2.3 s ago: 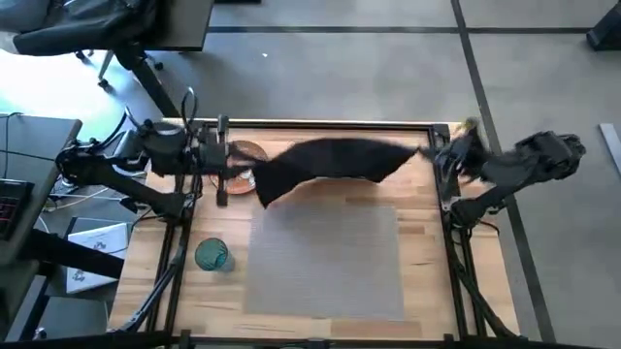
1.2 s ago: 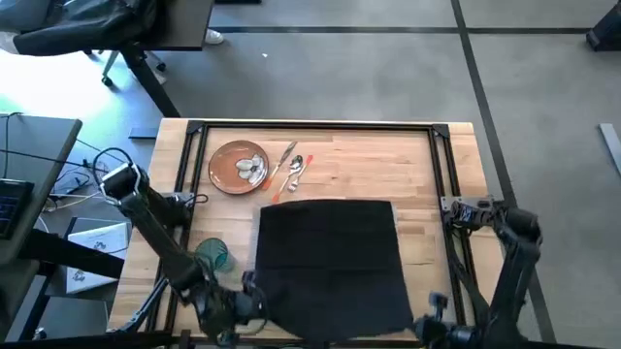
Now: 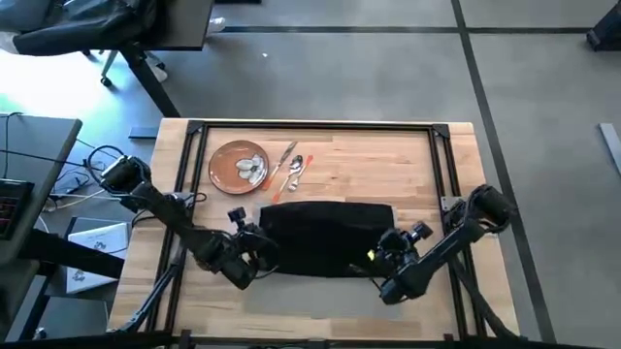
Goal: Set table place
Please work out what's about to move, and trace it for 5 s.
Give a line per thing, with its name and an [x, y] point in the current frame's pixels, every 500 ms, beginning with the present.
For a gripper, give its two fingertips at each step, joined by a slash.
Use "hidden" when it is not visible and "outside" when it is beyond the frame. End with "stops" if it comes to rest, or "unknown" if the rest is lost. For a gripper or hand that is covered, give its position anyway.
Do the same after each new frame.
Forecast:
left gripper: [271, 243]/[273, 246] [272, 232]/[274, 235] [273, 222]/[275, 225] [271, 212]/[273, 214] [265, 207]/[268, 209] [263, 204]/[266, 210] [263, 199]/[265, 211] [264, 193]/[265, 208] [264, 197]/[265, 207] stops
right gripper: [375, 257]/[373, 260] [375, 244]/[373, 247] [376, 232]/[374, 235] [381, 220]/[379, 222] [385, 212]/[383, 215] [385, 207]/[383, 214] [385, 205]/[383, 217] stops

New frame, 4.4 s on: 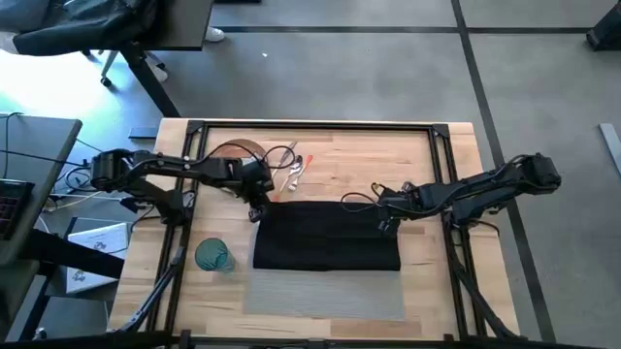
gray woven placemat: [324, 261] [324, 261] [321, 259] [321, 259] [334, 252] stops
left gripper: [265, 200]/[266, 206] [262, 201]/[263, 205] [258, 197]/[259, 201] [257, 197]/[258, 202] [258, 193]/[258, 207] [263, 190]/[263, 208] [272, 204]/[272, 227] [274, 209]/[273, 234] stops
right gripper: [383, 206]/[381, 221] [383, 206]/[381, 221] [383, 206]/[381, 221] [379, 202]/[378, 213] [383, 197]/[382, 204] [377, 192]/[376, 207] [374, 205]/[374, 226] [378, 209]/[378, 232] [381, 212]/[382, 238] stops

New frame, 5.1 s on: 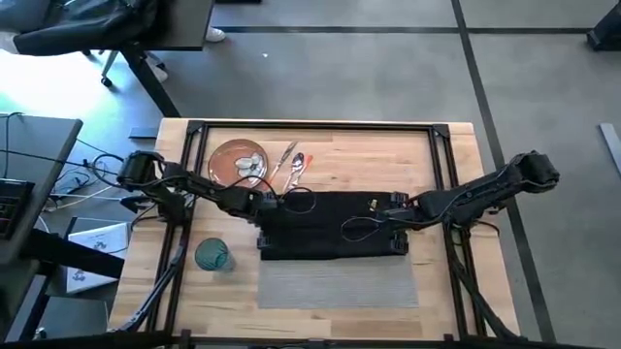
black cloth napkin: [332, 226] [332, 226] [332, 226] [332, 225] [330, 224] [329, 222] [330, 237] [331, 255] [331, 261] [337, 243] [337, 243]
left gripper: [276, 211]/[275, 238] [276, 212]/[275, 238] [276, 213]/[275, 237] [275, 218]/[275, 233] [272, 222]/[272, 228] [269, 223]/[269, 227] [267, 237]/[267, 241] [265, 255]/[264, 259] [264, 251]/[263, 256] [269, 230]/[268, 240] [277, 228]/[275, 248]
right gripper: [384, 212]/[385, 238] [383, 212]/[384, 236] [382, 212]/[383, 235] [381, 216]/[382, 231] [384, 220]/[384, 225] [389, 218]/[389, 222] [396, 230]/[396, 234] [403, 245]/[403, 249] [403, 248]/[403, 253] [400, 237]/[401, 246] [394, 236]/[395, 255]

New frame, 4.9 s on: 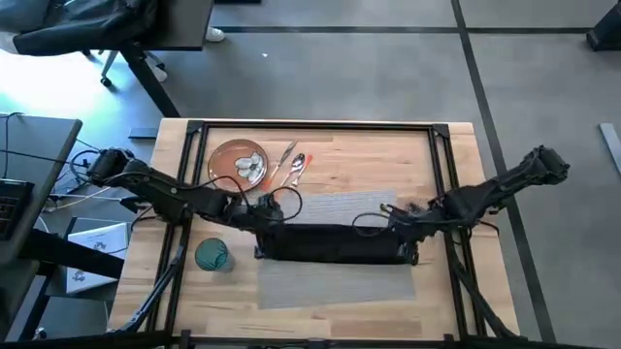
black cloth napkin: [337, 243] [337, 243] [336, 244] [336, 244] [335, 244] [336, 244] [339, 243] [341, 242] [328, 242] [322, 243] [320, 243]
left gripper: [276, 227]/[274, 246] [282, 235]/[281, 257] [282, 234]/[281, 255] [282, 234]/[281, 254] [282, 234]/[281, 254] [283, 234]/[282, 254] [285, 234]/[284, 254] [287, 235]/[286, 255] [287, 235]/[286, 255] [283, 234]/[282, 254] [276, 232]/[275, 252]
right gripper: [396, 235]/[397, 252] [385, 243]/[386, 267] [393, 242]/[391, 263] [400, 241]/[396, 260] [399, 243]/[395, 257] [396, 243]/[393, 251] [394, 242]/[393, 247] [390, 238]/[389, 242] [360, 235]/[360, 239] [336, 236]/[336, 240] [329, 236]/[329, 240]

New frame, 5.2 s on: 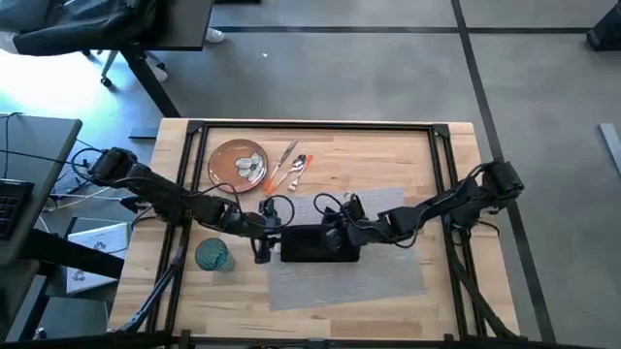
black cloth napkin: [319, 243] [318, 243] [316, 243] [315, 243] [314, 243] [314, 243] [313, 243] [310, 243] stops
left gripper: [276, 232]/[275, 252] [276, 232]/[275, 252] [276, 232]/[275, 252] [275, 232]/[274, 252] [275, 232]/[274, 253] [276, 233]/[275, 254] [281, 234]/[280, 255] [278, 234]/[278, 255] [285, 234]/[283, 255] [286, 234]/[284, 255] [303, 246]/[298, 265]
right gripper: [327, 236]/[327, 240] [321, 236]/[321, 240] [305, 236]/[305, 240] [296, 236]/[296, 241] [300, 236]/[301, 244] [307, 236]/[308, 247] [319, 239]/[317, 255] [332, 239]/[330, 256] [338, 238]/[336, 256] [344, 239]/[343, 257] [357, 242]/[354, 259]

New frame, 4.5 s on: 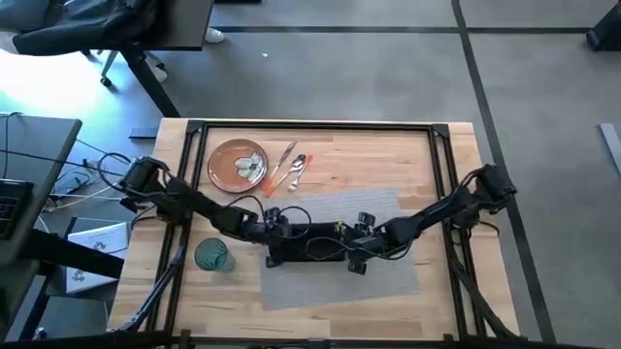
black cloth napkin: [307, 242] [305, 242] [304, 242] [303, 238] [302, 233] [304, 228] [305, 226] [303, 227] [299, 236] [296, 238] [294, 238]
left gripper: [286, 234]/[284, 255] [303, 246]/[298, 265] [320, 258]/[313, 276] [326, 248]/[319, 266] [325, 225]/[321, 241] [327, 207]/[324, 223] [321, 198]/[319, 212] [316, 200]/[315, 207] [307, 208]/[305, 214] [311, 209]/[308, 220] [317, 208]/[314, 224]
right gripper: [344, 239]/[343, 257] [357, 242]/[354, 259] [369, 244]/[365, 260] [373, 246]/[369, 261] [373, 246]/[369, 262] [373, 246]/[369, 262] [373, 246]/[369, 262] [373, 246]/[369, 262] [373, 246]/[369, 262] [371, 244]/[367, 259] [369, 241]/[365, 257]

